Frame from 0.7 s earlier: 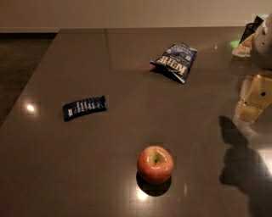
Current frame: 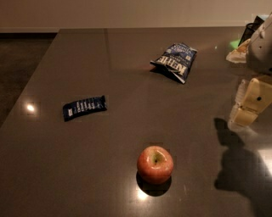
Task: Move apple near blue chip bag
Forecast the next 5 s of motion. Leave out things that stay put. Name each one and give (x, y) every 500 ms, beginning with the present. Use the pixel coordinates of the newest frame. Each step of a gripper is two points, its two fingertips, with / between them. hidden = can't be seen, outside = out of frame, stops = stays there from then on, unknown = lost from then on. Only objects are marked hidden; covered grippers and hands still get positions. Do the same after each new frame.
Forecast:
red apple: (155, 165) (155, 165) (155, 165) (155, 165) (155, 165) (155, 165) (155, 165) (153, 161) (159, 139) (171, 112) (185, 89)
robot gripper: (233, 128)/(227, 58) (216, 149)/(205, 74) (194, 173)/(181, 93) (181, 194)/(164, 110) (173, 206)/(156, 121) (170, 207)/(153, 124) (164, 201)/(151, 129) (158, 187)/(149, 137) (162, 160)/(157, 121) (171, 130)/(171, 95) (184, 106)/(187, 75)

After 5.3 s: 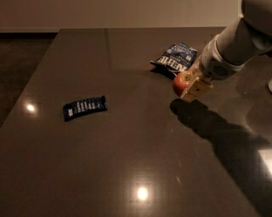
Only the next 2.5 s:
robot gripper: (184, 100)/(187, 71) (181, 97)/(186, 71) (180, 97)/(184, 72) (179, 97)/(184, 73) (177, 103)/(183, 69) (176, 109)/(183, 66)

